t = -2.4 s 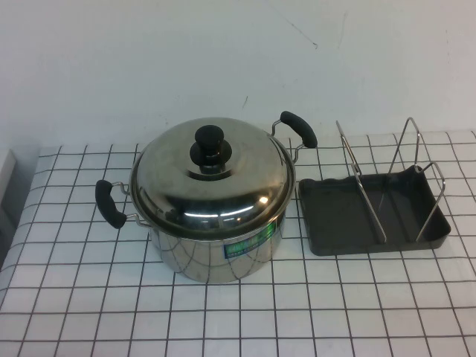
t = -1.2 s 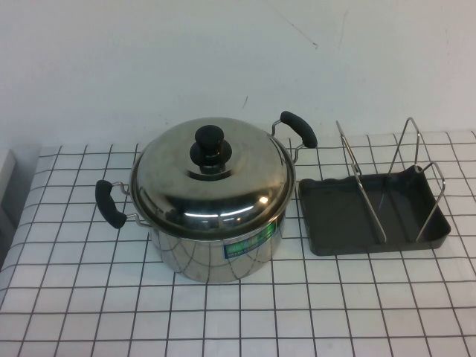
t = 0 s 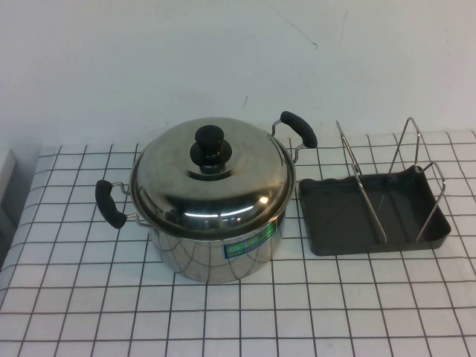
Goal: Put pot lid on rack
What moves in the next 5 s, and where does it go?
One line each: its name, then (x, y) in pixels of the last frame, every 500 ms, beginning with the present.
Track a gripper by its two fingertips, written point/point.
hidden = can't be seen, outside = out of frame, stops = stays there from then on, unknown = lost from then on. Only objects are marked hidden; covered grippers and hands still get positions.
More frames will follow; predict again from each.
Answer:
steel pot lid with black knob: (213, 175) (213, 175) (213, 175) (213, 175) (213, 175) (213, 175) (213, 175) (213, 175) (228, 164) (266, 138) (305, 111)
left gripper: outside outside outside (114, 185)/(116, 196) (113, 115)/(128, 125) (156, 114)/(196, 151) (206, 134)/(235, 163) (216, 136)/(236, 155) (231, 118)/(247, 135) (255, 71)/(276, 98) (279, 25)/(305, 61)

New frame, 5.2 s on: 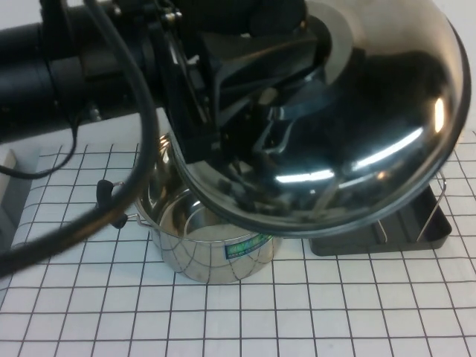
steel pot lid with black knob: (320, 100) (398, 170) (414, 157) (430, 145) (453, 156) (460, 138) (421, 97) (379, 96) (383, 115) (387, 135) (382, 143)
left gripper: (289, 6)/(316, 46) (391, 47)/(424, 110) (387, 51)/(418, 113) (383, 55)/(413, 115) (350, 77)/(370, 114) (272, 154)/(283, 171) (153, 270)/(160, 279) (105, 301)/(112, 311) (101, 299)/(108, 308) (97, 297)/(104, 305) (97, 297)/(105, 305)
right gripper: outside outside outside outside outside outside (421, 74)/(430, 62) (364, 73)/(373, 63) (364, 91)/(373, 82) (364, 110)/(373, 102) (359, 119)/(368, 111)

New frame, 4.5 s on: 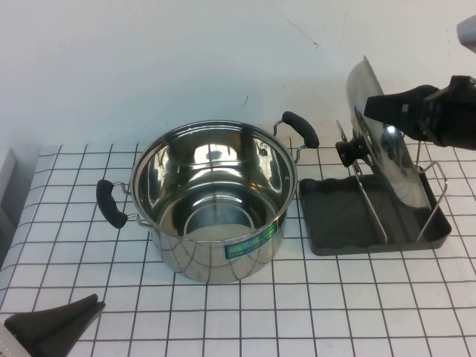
steel pot lid with black knob: (387, 135) (382, 143) (383, 150) (389, 154) (392, 154) stops
right gripper: (364, 110)/(373, 102) (359, 119)/(368, 111) (352, 120)/(379, 109) (369, 113)/(400, 100) outside outside outside outside outside outside outside

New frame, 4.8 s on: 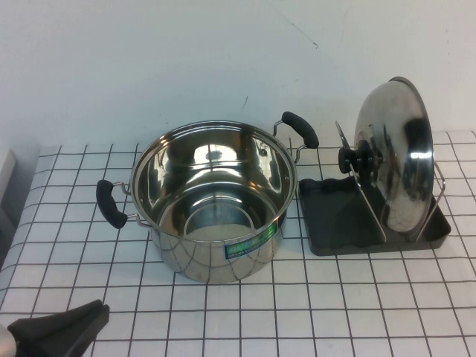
left gripper: (101, 302)/(109, 309) (101, 302)/(109, 309) (7, 268)/(18, 274) outside outside outside outside outside outside outside outside

